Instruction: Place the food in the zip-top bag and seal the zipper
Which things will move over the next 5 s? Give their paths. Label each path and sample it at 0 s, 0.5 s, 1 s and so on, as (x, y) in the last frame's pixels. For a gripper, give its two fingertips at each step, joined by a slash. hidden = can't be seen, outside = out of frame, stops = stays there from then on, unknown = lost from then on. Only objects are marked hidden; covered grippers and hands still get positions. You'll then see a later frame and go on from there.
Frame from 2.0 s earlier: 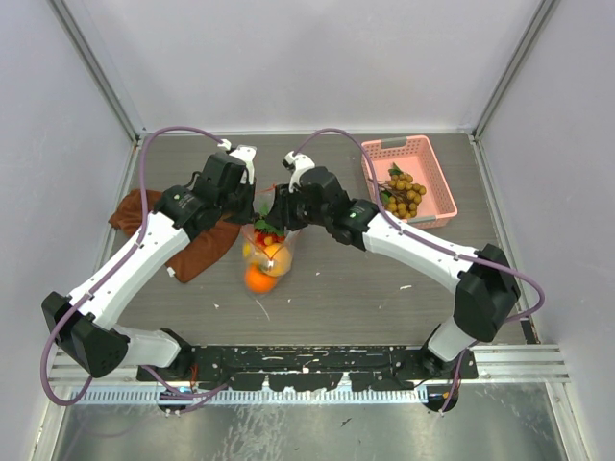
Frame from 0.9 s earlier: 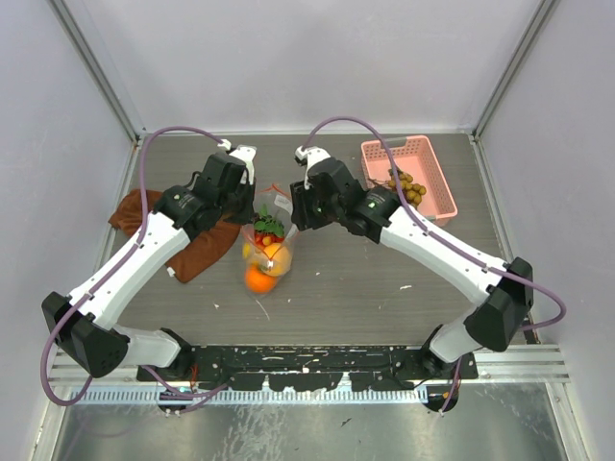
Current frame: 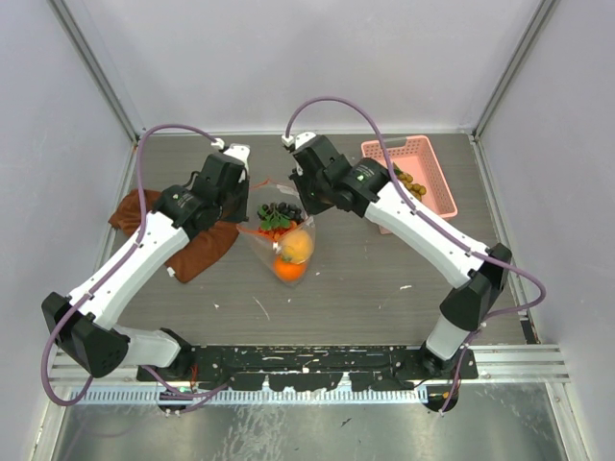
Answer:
robot's right gripper: (307, 204)/(307, 204) (296, 204)/(297, 204) (302, 207)/(303, 206) (303, 191)/(317, 184) (366, 175)/(381, 171) (369, 180)/(385, 176) (369, 179)/(383, 176) (384, 174)/(394, 172) (383, 174)/(398, 173) (382, 170)/(397, 168) (392, 164)/(395, 163)

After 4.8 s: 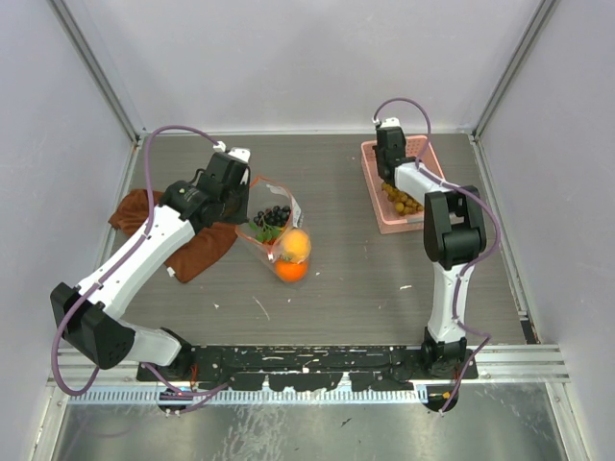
yellow-brown longan bunch: (403, 197) (406, 182) (391, 173) (352, 172) (319, 184) (301, 195) (289, 202) (280, 208) stops
robot's right gripper: (390, 168)/(393, 167) (398, 146)/(402, 146) (387, 127)/(391, 127) (342, 123)/(346, 123) (308, 135)/(312, 134) (293, 144)/(296, 144) (276, 159)/(279, 159) (269, 161)/(272, 162) (270, 160)/(273, 161) (276, 165)/(279, 165) (270, 164)/(273, 164)

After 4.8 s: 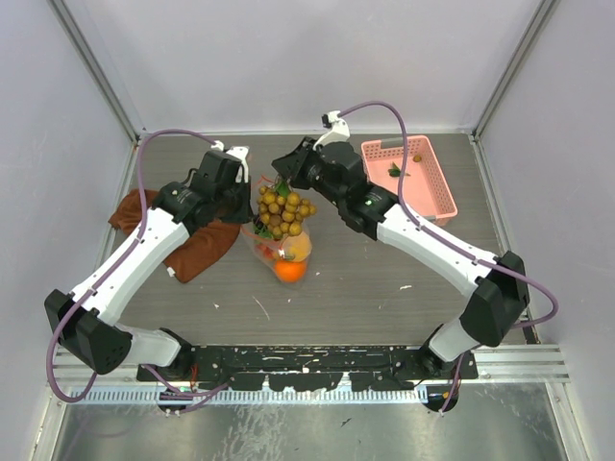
yellow-brown longan bunch: (283, 209) (278, 211) (272, 213) (272, 216) (273, 217) (274, 218) (274, 220) (275, 221) stops
robot's right gripper: (274, 163)/(278, 164) (266, 163)/(269, 164) (260, 165)/(263, 166) (256, 171)/(268, 171) (279, 180)/(293, 177) (288, 205)/(296, 203) (297, 197)/(297, 197) (307, 204)/(307, 204) (303, 208)/(304, 208) (303, 208)/(304, 208) (311, 198)/(312, 198)

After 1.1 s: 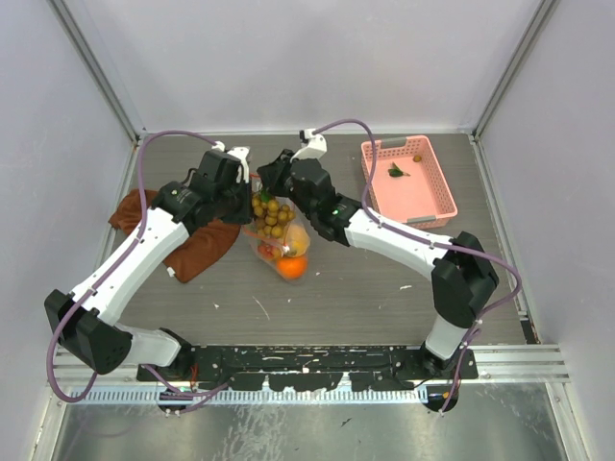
yellow-brown longan bunch: (272, 215) (273, 216) (273, 218) (274, 219) (274, 220) (275, 221) (275, 222) (276, 223) stops
robot's right gripper: (260, 169)/(264, 170) (258, 170)/(271, 170) (282, 186)/(296, 183) (292, 209)/(296, 208) (299, 194)/(300, 193) (307, 206)/(307, 205) (303, 209)/(303, 208) (305, 207)/(305, 207) (310, 197)/(311, 196) (291, 197)/(299, 191) (265, 190)/(273, 185)

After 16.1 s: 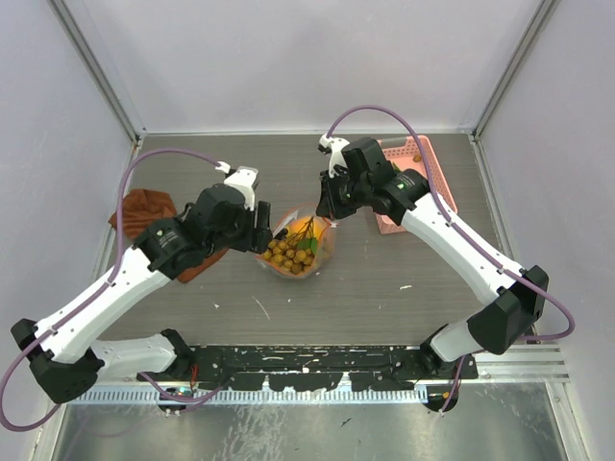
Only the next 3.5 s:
clear zip-top bag: (299, 242) (301, 241) (296, 240) (277, 247) (275, 248) (281, 276) (295, 312) (298, 319)
yellow-brown longan bunch: (290, 254) (292, 252) (286, 245) (271, 255) (270, 255) (281, 283) (298, 331) (302, 341)
orange: hidden hidden hidden hidden hidden (300, 258) (306, 268) (307, 271)
yellow-orange peach: (306, 231) (306, 231) (305, 228) (287, 241) (286, 243) (290, 260) (311, 292) (316, 299)
yellow apple: hidden hidden hidden hidden hidden (271, 262) (277, 277) (279, 281)
dark grape bunch: (283, 236) (283, 235) (283, 230) hidden hidden (254, 279) (263, 299) (266, 305)
robot's left gripper: (248, 230)/(272, 236) (249, 241)/(270, 247) (254, 243)/(255, 243) (242, 241)/(243, 241) (237, 241)/(238, 242) (236, 241)/(238, 241) (241, 242)/(243, 243) (248, 274)/(263, 277)
robot's right gripper: (319, 212)/(319, 212) (321, 211)/(321, 210) (324, 207)/(325, 207) (328, 206)/(339, 198) (329, 237)/(342, 211) (317, 242)/(322, 214) (309, 249)/(310, 227) (312, 268)/(321, 249)

